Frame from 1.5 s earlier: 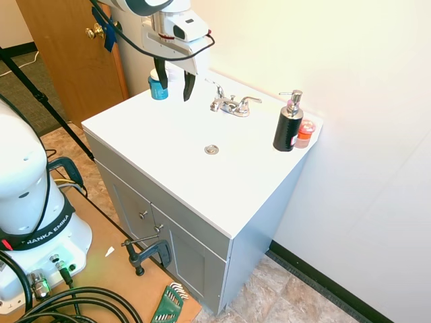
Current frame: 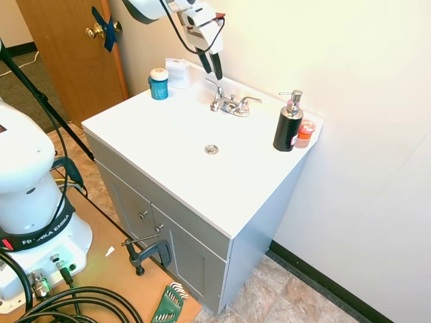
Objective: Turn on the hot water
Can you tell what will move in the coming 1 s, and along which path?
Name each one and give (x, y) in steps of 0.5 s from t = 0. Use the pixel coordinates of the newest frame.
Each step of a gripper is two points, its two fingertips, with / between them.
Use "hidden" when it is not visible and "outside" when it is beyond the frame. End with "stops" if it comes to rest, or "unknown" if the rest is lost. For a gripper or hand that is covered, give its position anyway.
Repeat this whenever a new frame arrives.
gripper: (220, 76)/(210, 70) (222, 83)/(212, 77) (222, 88)/(212, 82)

